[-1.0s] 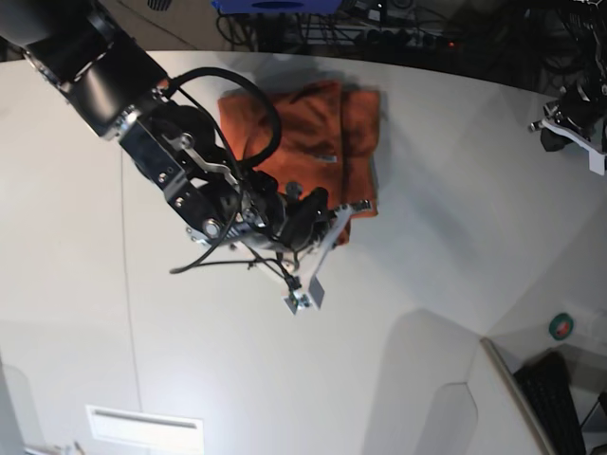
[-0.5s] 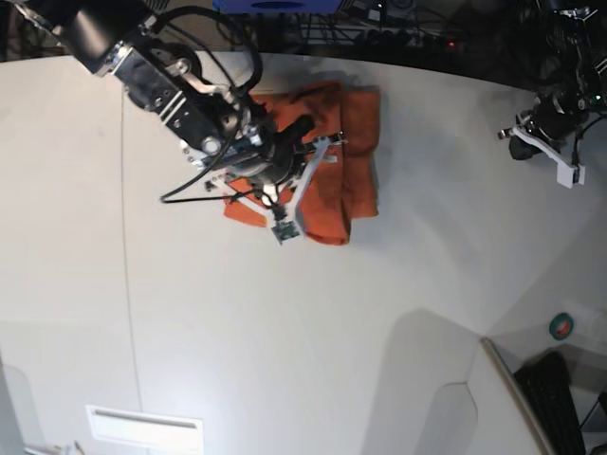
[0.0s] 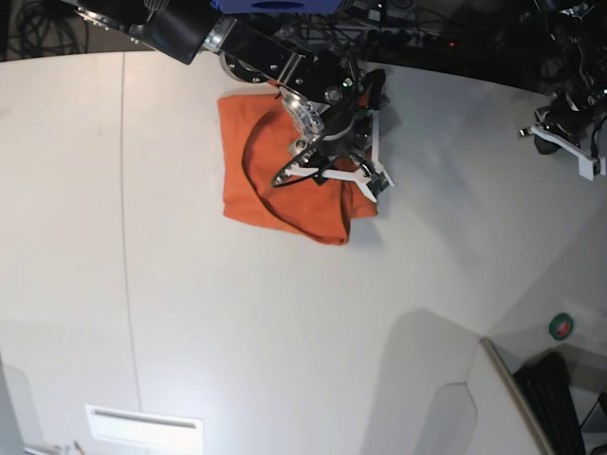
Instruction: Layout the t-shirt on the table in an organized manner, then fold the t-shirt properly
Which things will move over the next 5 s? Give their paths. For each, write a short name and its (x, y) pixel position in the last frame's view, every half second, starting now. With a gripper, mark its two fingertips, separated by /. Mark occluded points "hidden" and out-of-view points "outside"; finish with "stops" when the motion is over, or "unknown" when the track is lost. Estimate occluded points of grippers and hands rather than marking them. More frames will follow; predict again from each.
orange t-shirt: (298, 159) (298, 159) (307, 151) (321, 144) (321, 144) (321, 144) (321, 144) (333, 169) (283, 207) stops
robot's left gripper: (539, 150)/(539, 150) (552, 137)/(552, 137) (551, 142)/(551, 142) (549, 146)/(549, 146) (474, 140)/(473, 140) (431, 138)/(384, 138) (376, 161)/(349, 160) (341, 219)/(338, 214) (255, 247)/(254, 237) (281, 328)/(257, 274) (371, 185)/(370, 184)
robot's right gripper: (353, 165)/(335, 178) (336, 164)/(335, 165) (359, 137)/(357, 138) (364, 126)/(363, 127) (288, 204)/(288, 204) (188, 222)/(187, 222) (174, 222)/(174, 222) (167, 204)/(166, 204) (165, 176)/(164, 176) (198, 154)/(198, 154) (250, 138)/(233, 145)

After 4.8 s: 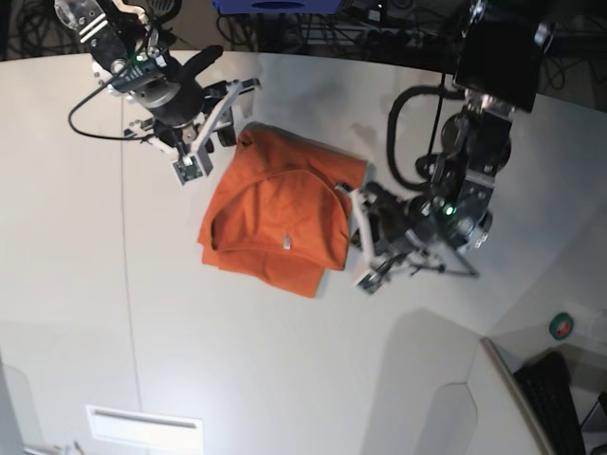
robot's left gripper: (350, 244)/(350, 243) (359, 157)/(359, 157) (351, 181)/(351, 181) (371, 172)/(371, 172) (403, 196)/(402, 196) (373, 205)/(373, 205) (392, 188)/(392, 188) (420, 30)/(419, 30) outside outside (376, 10)/(376, 10)
robot's right gripper: (232, 148)/(214, 153) (257, 137)/(240, 143) (216, 164)/(215, 165) (214, 172)/(213, 172) (242, 160)/(241, 161) (216, 171)/(215, 172) (154, 129)/(152, 129) outside outside outside outside

